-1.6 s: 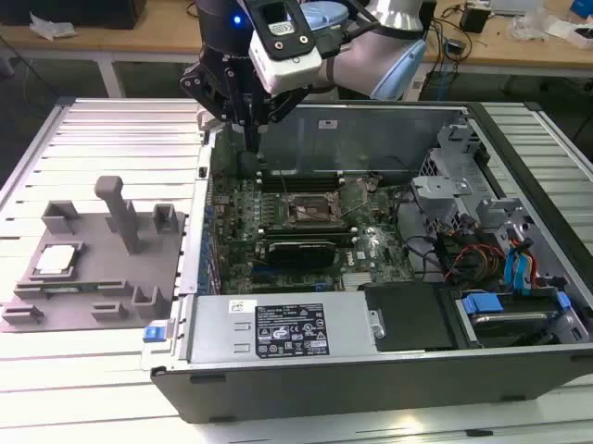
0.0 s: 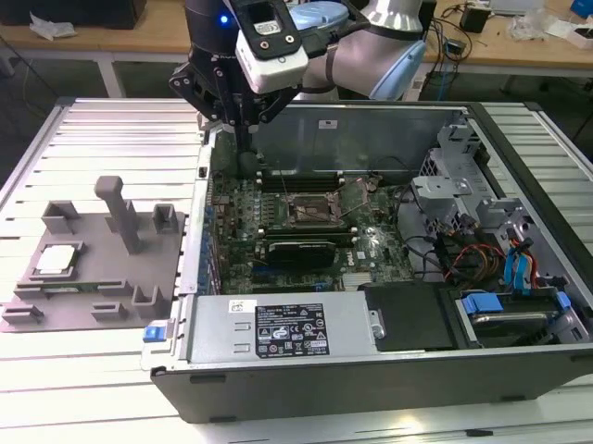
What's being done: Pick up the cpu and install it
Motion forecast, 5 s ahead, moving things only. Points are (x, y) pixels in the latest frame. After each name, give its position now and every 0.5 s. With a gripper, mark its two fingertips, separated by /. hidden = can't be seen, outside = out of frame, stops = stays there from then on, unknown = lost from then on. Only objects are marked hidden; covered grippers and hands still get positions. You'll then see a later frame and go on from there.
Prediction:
gripper: (246, 149)/(246, 149) (237, 149)/(237, 149) (225, 149)/(225, 149) (212, 149)/(212, 149) (200, 149)/(199, 149) (190, 148)/(190, 148) (181, 147)/(181, 147) (171, 147)/(171, 147) (159, 146)/(158, 146) (145, 146)/(144, 146) (134, 147)/(133, 147)

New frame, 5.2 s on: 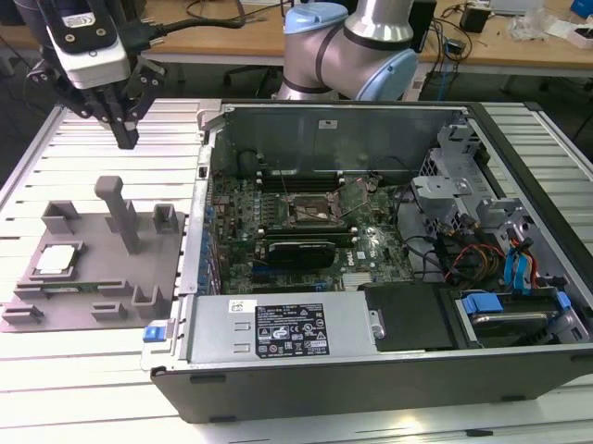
gripper: (131, 147)/(130, 147) (121, 147)/(120, 147) (107, 150)/(107, 150) (99, 152)/(99, 152) (90, 154)/(89, 154) (80, 159)/(79, 159) (73, 164)/(73, 164) (65, 168)/(64, 168) (58, 174)/(58, 174) (54, 177)/(53, 177) (49, 182)/(49, 182)

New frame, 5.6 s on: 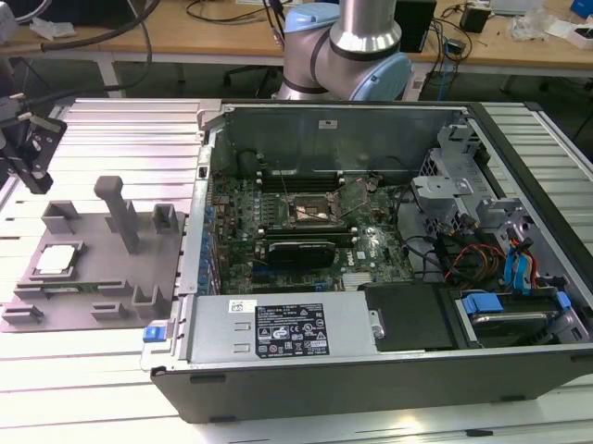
gripper: (45, 191)/(44, 191) (42, 193)/(42, 193) (42, 194)/(41, 194) (42, 195)/(42, 195) (42, 195)/(41, 195) (40, 197)/(40, 197) (38, 200)/(37, 200) (37, 204)/(37, 204) (39, 209)/(38, 209) (41, 213)/(40, 213) (42, 218)/(41, 218)

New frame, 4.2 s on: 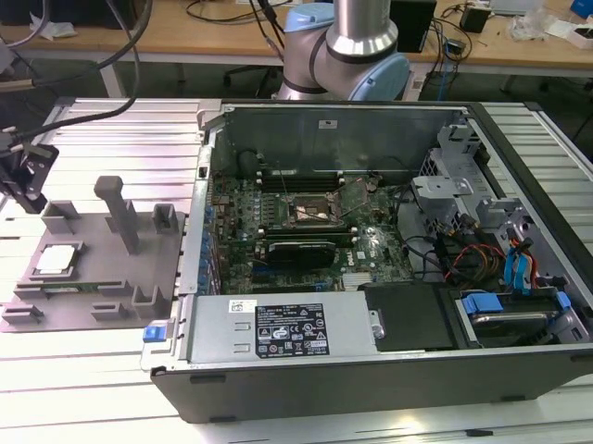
gripper: (39, 210)/(39, 210) (41, 215)/(41, 215) (43, 220)/(42, 220) (41, 223)/(41, 223) (38, 225)/(37, 225) (38, 229)/(38, 229) (40, 234)/(40, 234) (44, 239)/(43, 239) (47, 246)/(47, 246) (50, 251)/(49, 251) (52, 254)/(51, 254)

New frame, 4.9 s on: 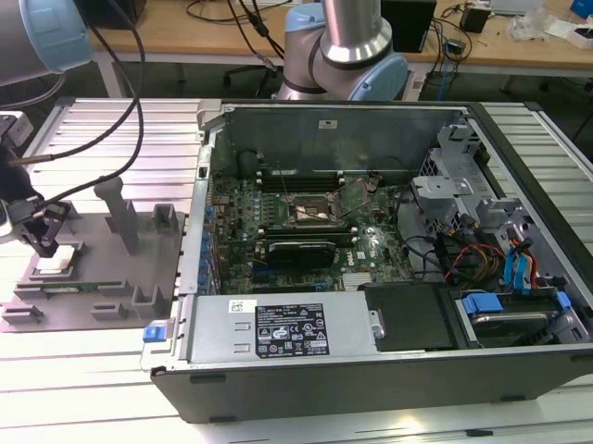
gripper: (52, 254)/(51, 254) (52, 256)/(51, 256) (52, 256)/(51, 256) (58, 256)/(45, 256) (68, 255)/(34, 255) (69, 256)/(34, 256) (71, 259)/(37, 259) (72, 260)/(38, 260) stops

